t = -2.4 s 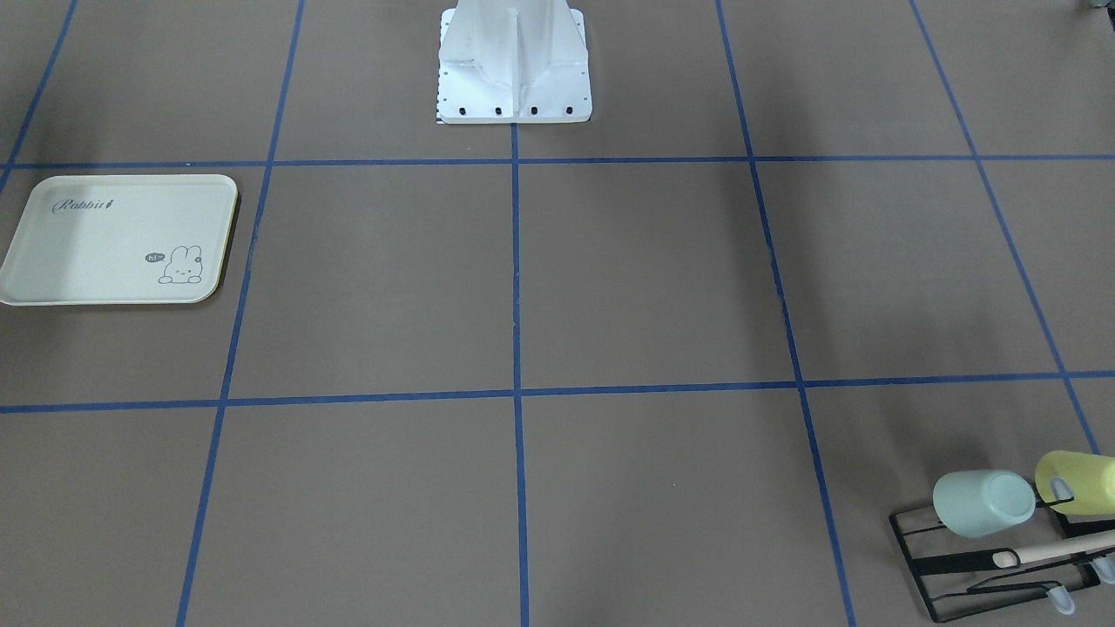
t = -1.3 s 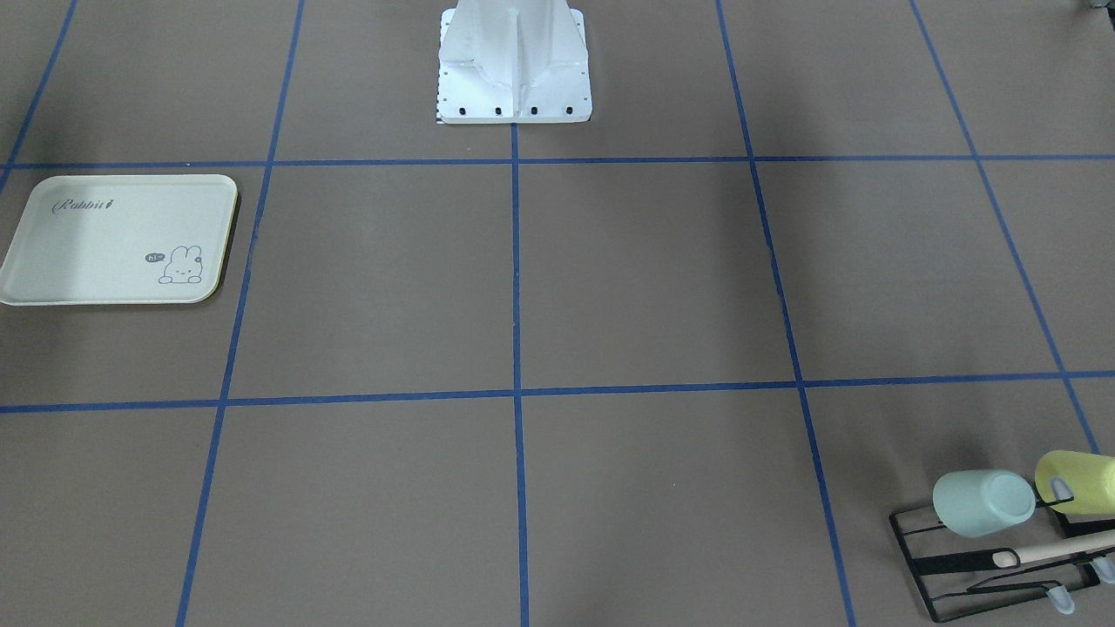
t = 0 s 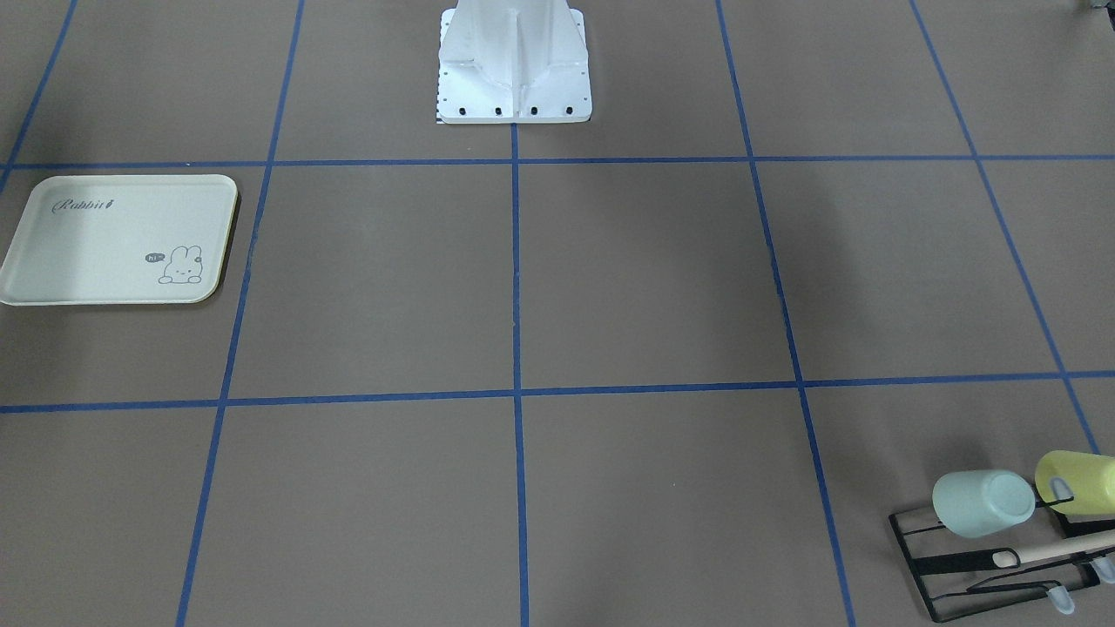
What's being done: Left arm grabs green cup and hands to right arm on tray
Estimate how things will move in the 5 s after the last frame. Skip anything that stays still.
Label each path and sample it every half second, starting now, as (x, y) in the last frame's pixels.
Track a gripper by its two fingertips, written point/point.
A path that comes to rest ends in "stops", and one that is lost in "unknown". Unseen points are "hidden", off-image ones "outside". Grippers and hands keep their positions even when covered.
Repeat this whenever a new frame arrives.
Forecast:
robot's left gripper: outside outside/(1075, 395) (1086, 465)/(1006, 459) (1054, 487)/(972, 483) (1054, 496)/(971, 492) (1050, 502)/(968, 497) (1043, 502)/(961, 496) (1042, 502)/(960, 495) (1035, 502)/(963, 496) stops

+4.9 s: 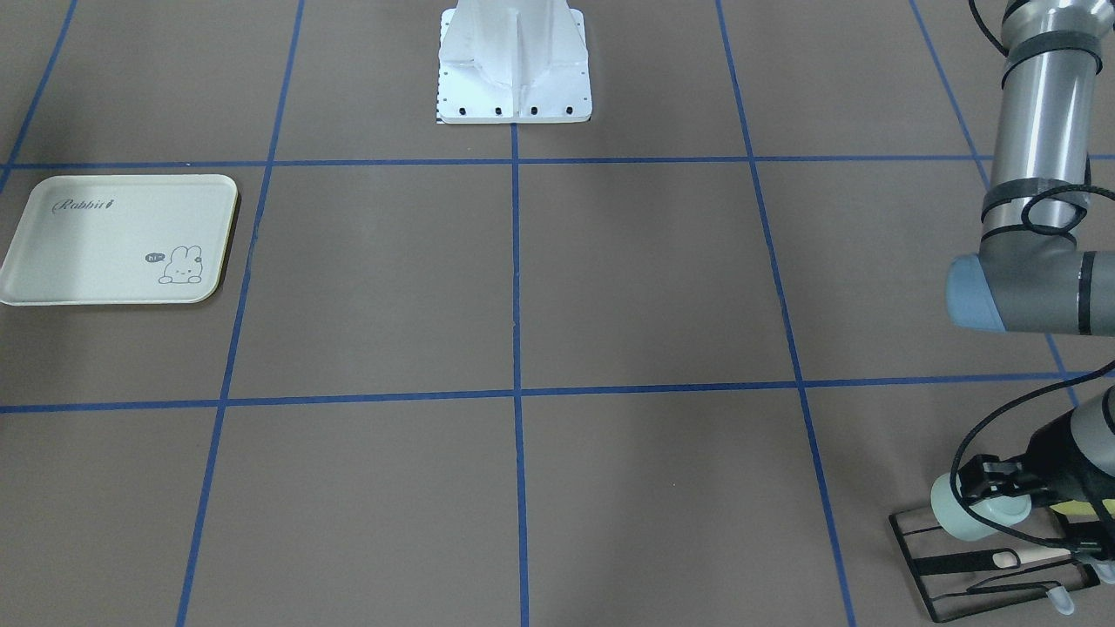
pale green cup: (979, 503) (995, 508) (1011, 511) (1021, 490) (1032, 468) (987, 443) (892, 414) (795, 373) (694, 297) (639, 235) (592, 176)
robot's left gripper: (1028, 502)/(969, 497) (1031, 504)/(975, 499) (1059, 509)/(1000, 504) (1110, 495)/(1047, 491) outside/(1052, 455) (1039, 442)/(983, 442) (931, 420)/(886, 425) (824, 348)/(786, 354) (730, 275)/(693, 277) (671, 221)/(634, 219) (624, 170)/(591, 164)
robot's right gripper: outside outside outside outside outside outside outside (1, 286)/outside (26, 286)/outside (95, 246)/(71, 270) (177, 174)/(166, 221)

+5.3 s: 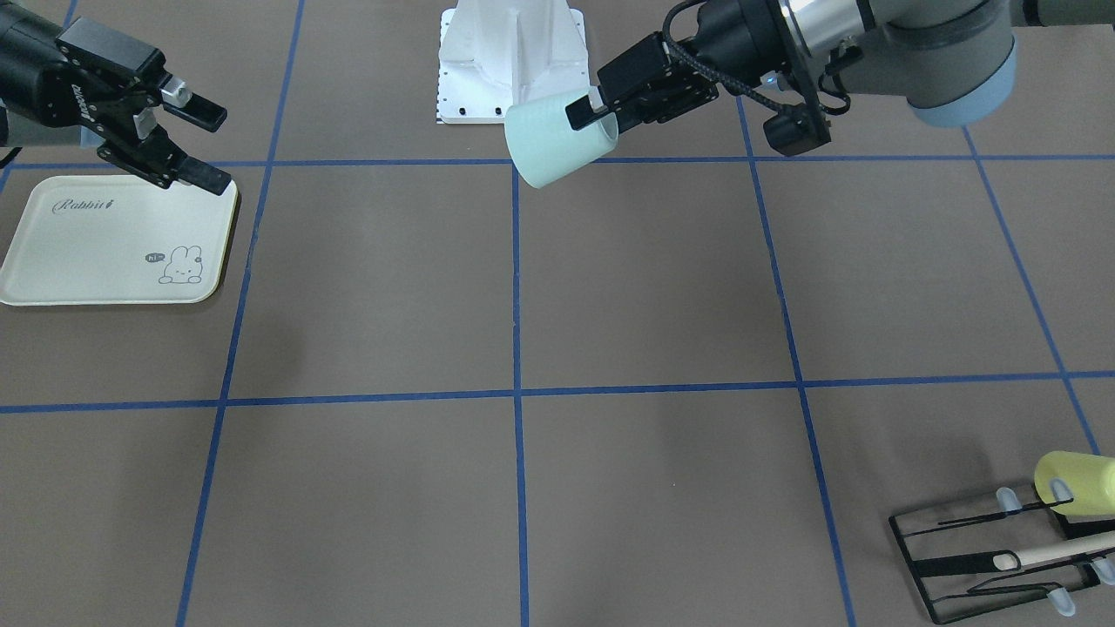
pale green cup: (561, 138) (535, 83) (517, 72) (500, 66) (486, 60) (477, 54) (475, 54) (474, 53) (474, 53) (472, 58) (468, 68)
robot's left gripper: (605, 131)/(574, 121) (581, 79)/(551, 65) (567, 61)/(536, 49) (547, 65)/(516, 53) (534, 57)/(502, 45) (525, 53)/(493, 41) (524, 53)/(492, 41) (524, 52)/(491, 40) (523, 51)/(491, 39) (529, 49)/(487, 30) (533, 53)/(486, 14)
robot's right gripper: (223, 126)/(227, 186) (288, 79)/(313, 148) (323, 51)/(365, 116) (370, 32)/(415, 96) (392, 18)/(439, 82) (404, 10)/(452, 75) (420, 10)/(461, 68) (432, 16)/(462, 59) (445, 27)/(460, 48) (452, 35)/(455, 40) (451, 40)/(453, 42)

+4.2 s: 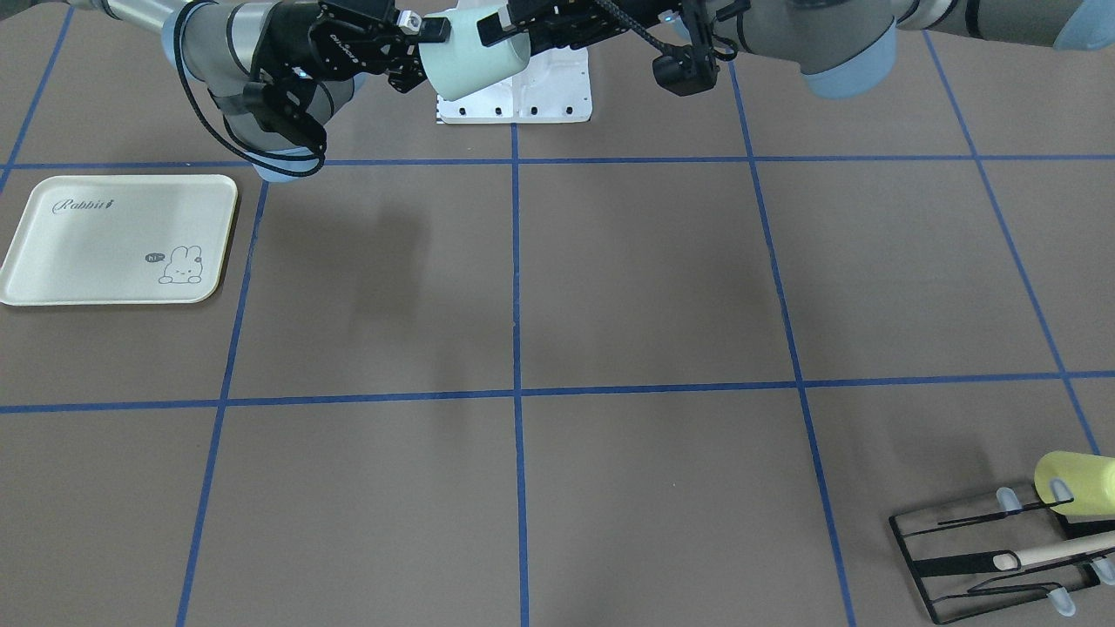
pale green cup: (474, 52) (470, 62) (467, 74) (464, 138) (421, 207) (342, 252) (256, 290) (171, 316) (90, 313) (61, 295) (67, 267)
robot's left gripper: (524, 51)/(491, 38) (532, 49)/(484, 19) (534, 54)/(487, 13) (548, 64)/(501, 21) (624, 129)/(577, 85) (735, 198)/(677, 158) (905, 243)/(830, 205) outside/(1023, 243) outside outside outside
robot's right gripper: (447, 29)/(459, 47) (453, 37)/(454, 39) (452, 52)/(453, 54) (454, 118)/(454, 120) (420, 194)/(420, 196) (360, 253)/(359, 254) (288, 286)/(287, 286) (187, 321)/(185, 322) (113, 319)/(111, 319) (67, 291)/(64, 291) (95, 261)/(92, 261)

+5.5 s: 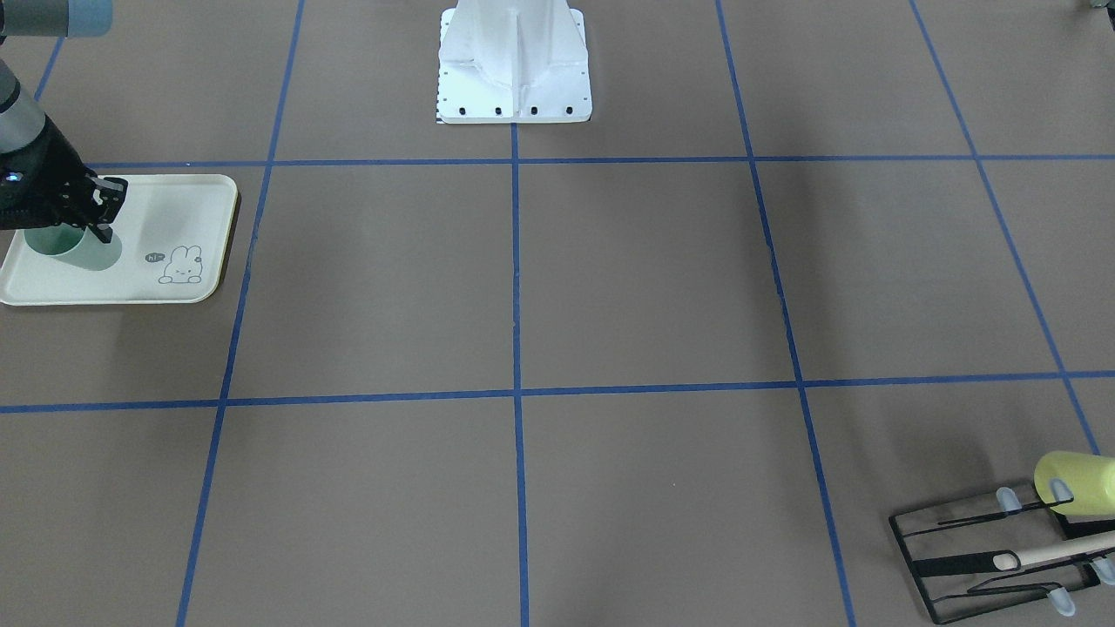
pale green cup: (73, 240) (87, 237) (102, 233) (113, 230) stops
robot's right gripper: (109, 239)/(107, 239) (125, 227)/(122, 227) (131, 228)/(129, 228) (152, 228)/(115, 230) (140, 231)/(68, 234) (47, 249)/outside outside outside outside stops

